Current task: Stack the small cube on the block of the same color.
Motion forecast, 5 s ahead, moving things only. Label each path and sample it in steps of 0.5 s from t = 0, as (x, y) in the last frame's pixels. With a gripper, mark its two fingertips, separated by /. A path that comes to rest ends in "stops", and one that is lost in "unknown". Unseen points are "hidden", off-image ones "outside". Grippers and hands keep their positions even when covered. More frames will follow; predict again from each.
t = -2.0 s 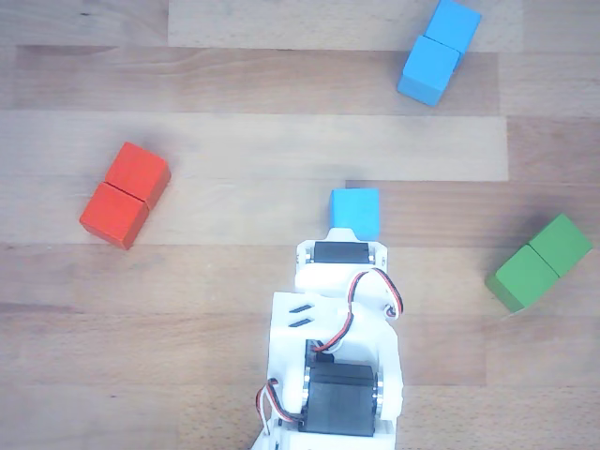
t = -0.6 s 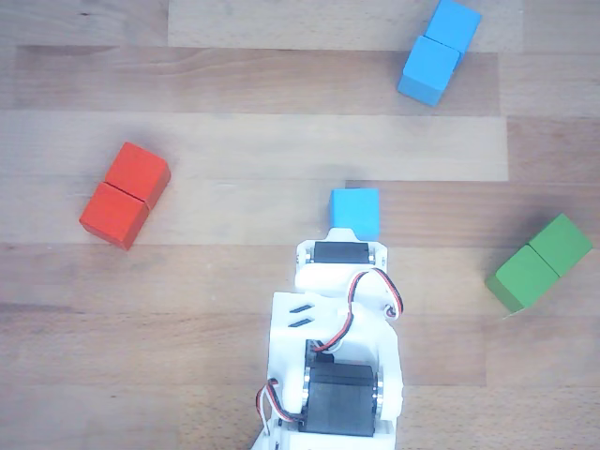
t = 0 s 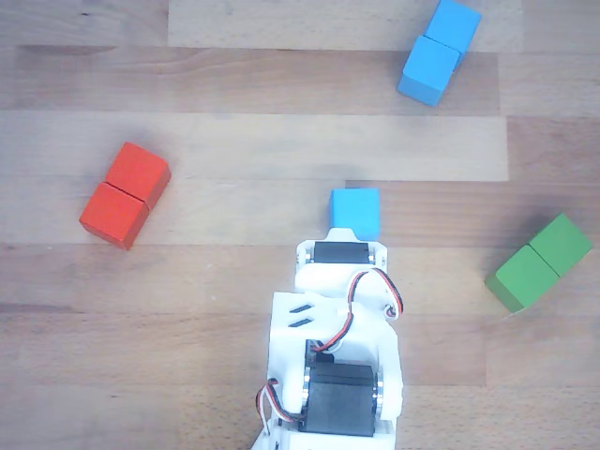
white robot gripper: (341, 230)/(341, 238) (341, 230)/(341, 238) (344, 223)/(344, 232) (350, 176)/(350, 187) (355, 157)/(355, 171) (353, 172)/(352, 222) (352, 170)/(349, 243) (353, 170)/(350, 243) (354, 169)/(350, 242) (357, 166)/(353, 240) (361, 162)/(356, 237)

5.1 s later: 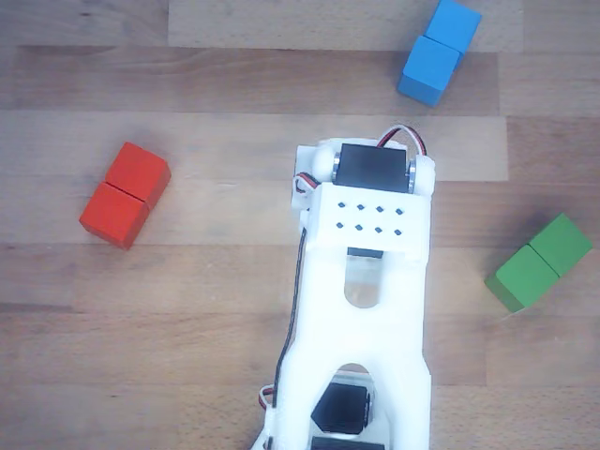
white robot gripper: (362, 161)/(356, 236) (361, 167)/(356, 243) (361, 177)/(356, 241) (359, 194)/(356, 238) (362, 178)/(359, 222) (384, 124)/(379, 170) (415, 54)/(408, 99) (429, 23)/(422, 69) (432, 23)/(425, 69) (434, 14)/(425, 71) (447, 6)/(433, 75)

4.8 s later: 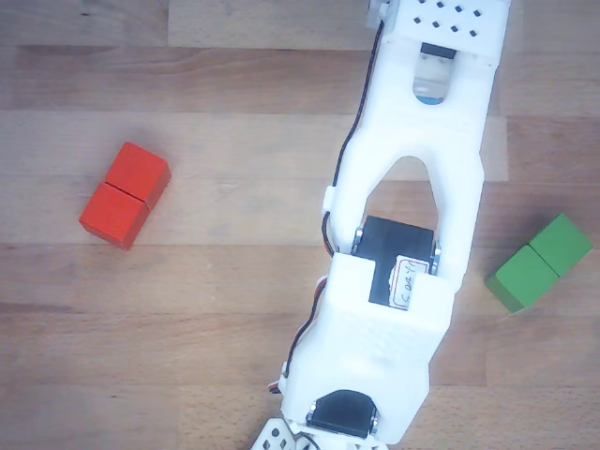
white robot gripper: (436, 4)/(425, 72) (465, 10)/(446, 80) (524, 34)/(493, 102) (437, 52)/(421, 110) (337, 120)/(338, 151) (326, 188)/(327, 205) (335, 212)/(335, 223) (340, 216)/(340, 226) (342, 217)/(342, 227) (340, 217)/(340, 227) (334, 217)/(334, 227)

